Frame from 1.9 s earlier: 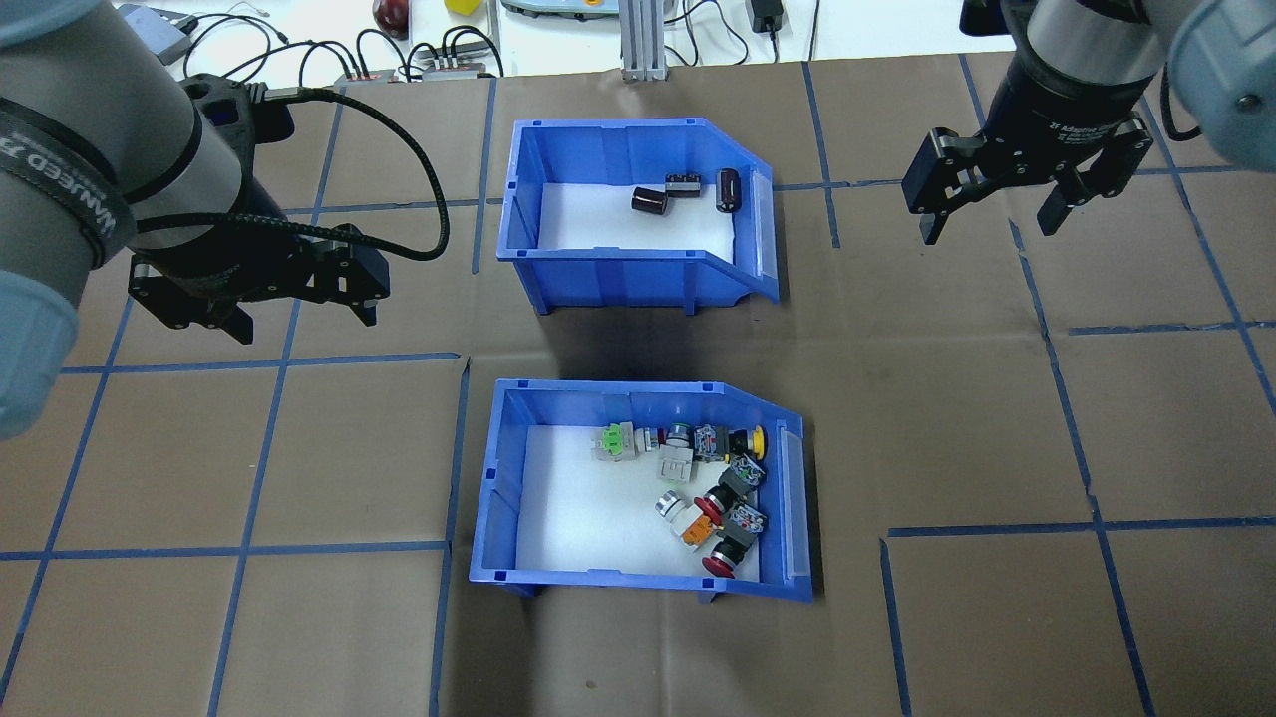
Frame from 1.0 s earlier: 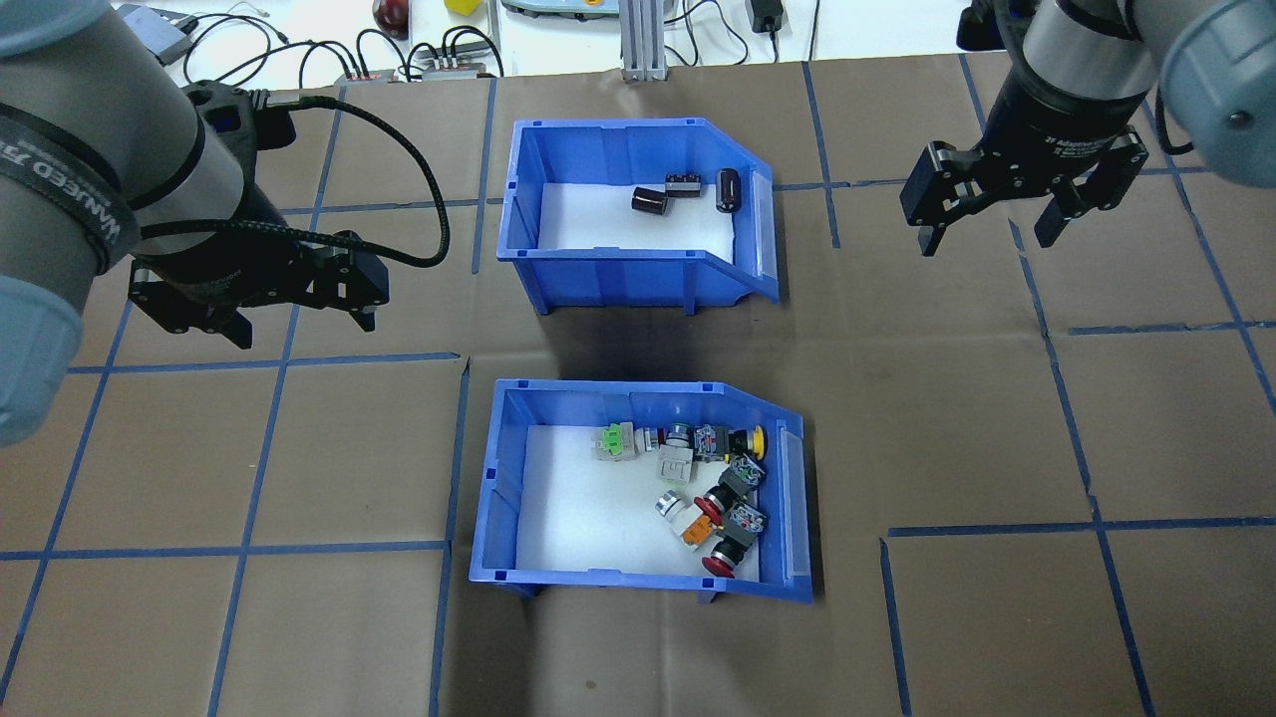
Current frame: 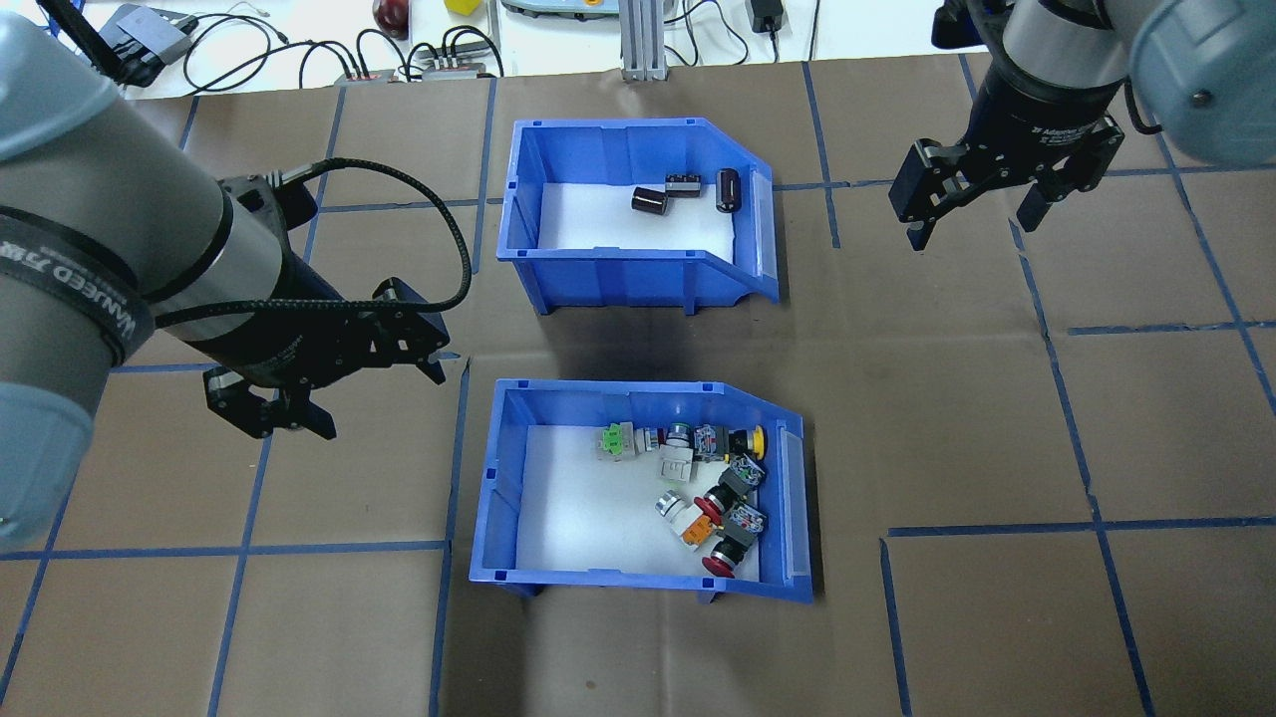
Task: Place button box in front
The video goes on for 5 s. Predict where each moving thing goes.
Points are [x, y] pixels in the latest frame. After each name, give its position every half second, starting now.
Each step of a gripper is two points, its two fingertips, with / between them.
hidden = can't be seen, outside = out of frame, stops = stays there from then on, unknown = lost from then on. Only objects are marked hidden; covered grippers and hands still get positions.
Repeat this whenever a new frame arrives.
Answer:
blue bin with push buttons: [642, 490] [642, 490] [642, 490] [642, 490] [642, 490] [642, 490] [644, 484] [638, 461] [610, 381] [562, 251] [584, 197]
blue bin with black capacitors: [638, 215] [638, 215] [638, 215] [638, 215] [638, 215] [638, 215] [638, 207] [670, 171] [787, 119] [934, 119] [1009, 150]
left gripper: [327, 434]/[439, 380] [362, 520]/[457, 437] [513, 654]/[553, 541] [559, 643]/[587, 532] [574, 627]/[596, 523] [579, 610]/[594, 525] [578, 590]/[586, 556] [584, 568]/[589, 534] [554, 487]/[556, 453] [511, 342]/[512, 308] [536, 271]/[534, 239]
right gripper: [917, 249]/[1025, 229] [875, 229]/[968, 189] [663, 187]/[713, 126] [612, 223]/[634, 152] [591, 270]/[600, 191] [597, 283]/[601, 207] [600, 259]/[602, 225] [632, 222]/[634, 189] [765, 163]/[764, 127] [933, 154]/[931, 118] [1016, 190]/[1012, 152]

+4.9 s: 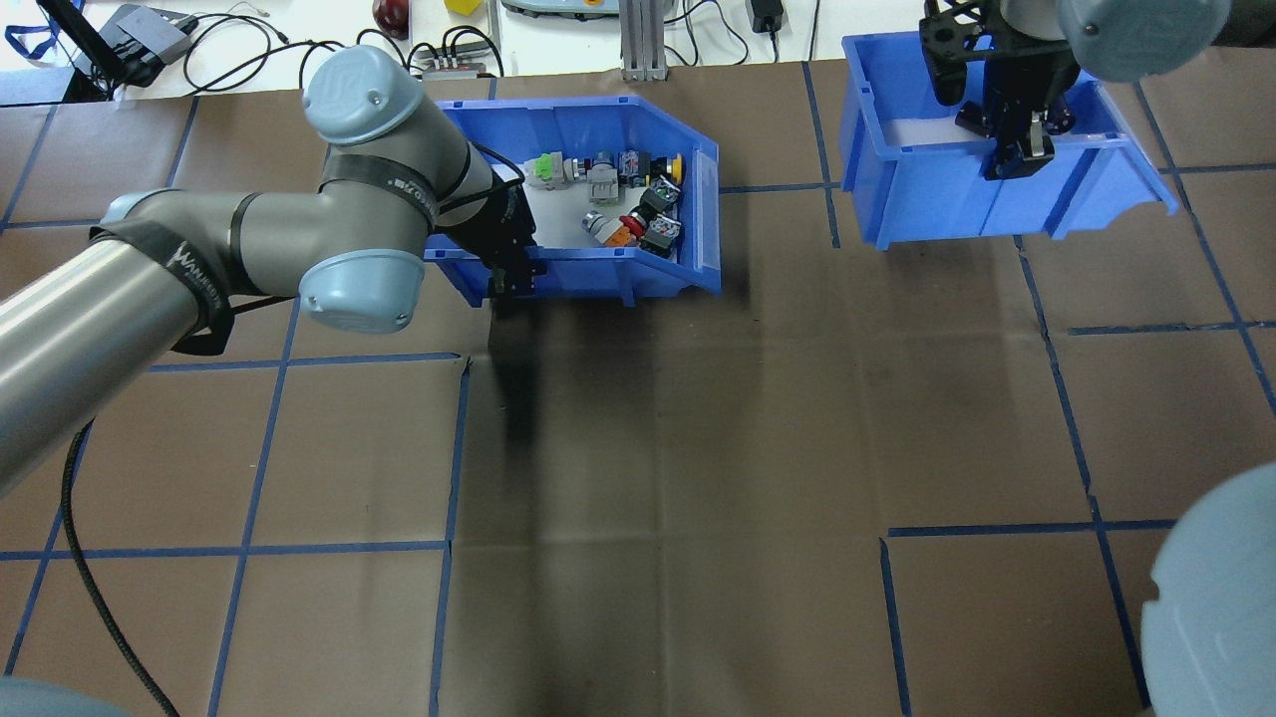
blue bin with push buttons: [570, 201] [637, 185] [650, 194] [660, 203] stops
blue bin with black capacitors: [999, 137] [1044, 199] [1041, 233] [1039, 258] [1039, 264] [1039, 265] [1039, 271] [1020, 357] [971, 394] [883, 432] [772, 463]
left gripper: [520, 277]/[518, 245] [595, 251]/[591, 221] [609, 260]/[605, 230] [622, 268]/[617, 239] [626, 274]/[620, 243] [616, 288]/[620, 228] [596, 301]/[616, 215] [498, 326]/[576, 268] [351, 333]/[464, 307] [260, 368]/[386, 366] [247, 396]/[370, 390]
right gripper: [1005, 173]/[1001, 135] [1056, 257]/[1050, 219] [1062, 301]/[1056, 263] [1067, 334]/[1061, 296] [1067, 340]/[1061, 302] [1067, 341]/[1061, 303] [1067, 347]/[1061, 309] [1044, 443]/[1038, 405] [976, 489]/[971, 451] [871, 544]/[868, 507] [740, 579]/[740, 544]

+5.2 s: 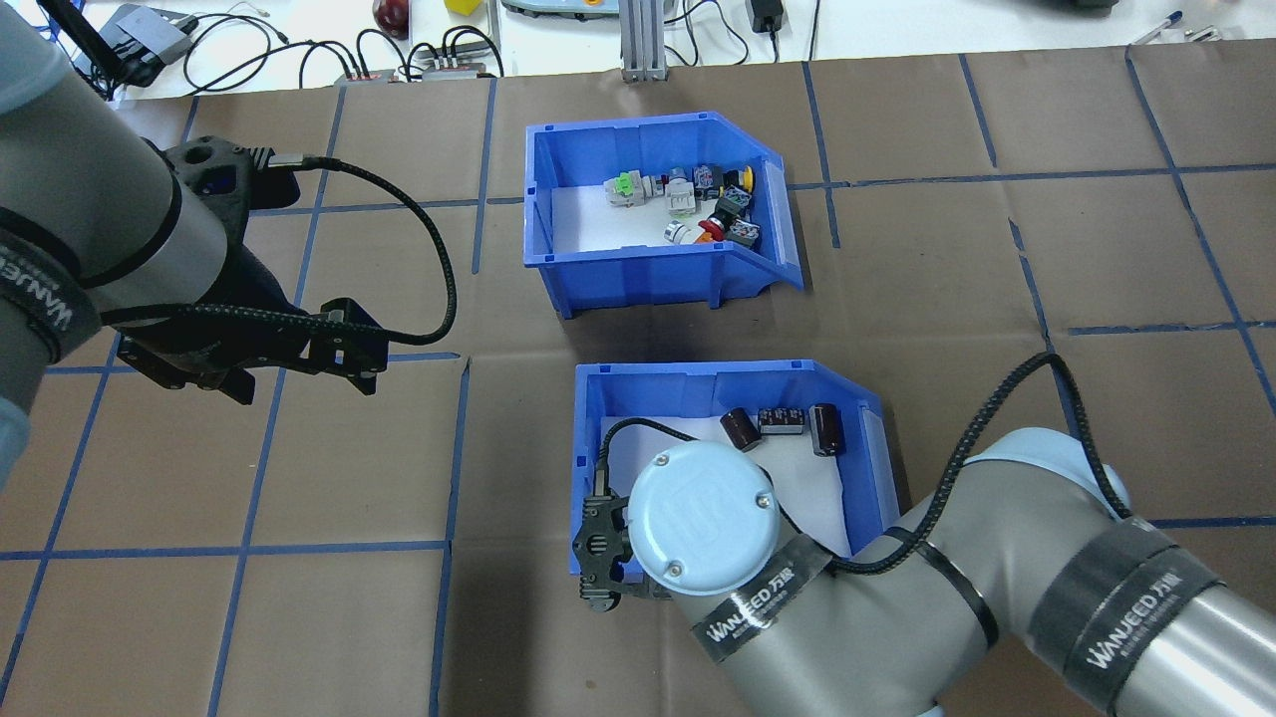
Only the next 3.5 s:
left gripper: [247, 402]/[369, 392] [268, 405]/[389, 388] [275, 409]/[396, 390] [274, 410]/[395, 392] [271, 407]/[392, 389] stops
right gripper: [694, 588]/[694, 554] [663, 586]/[663, 552] [654, 588]/[654, 554] [666, 597]/[679, 514] [734, 520]/[785, 436] [825, 400]/[917, 350] [891, 306]/[1003, 288] [905, 261]/[1023, 259]

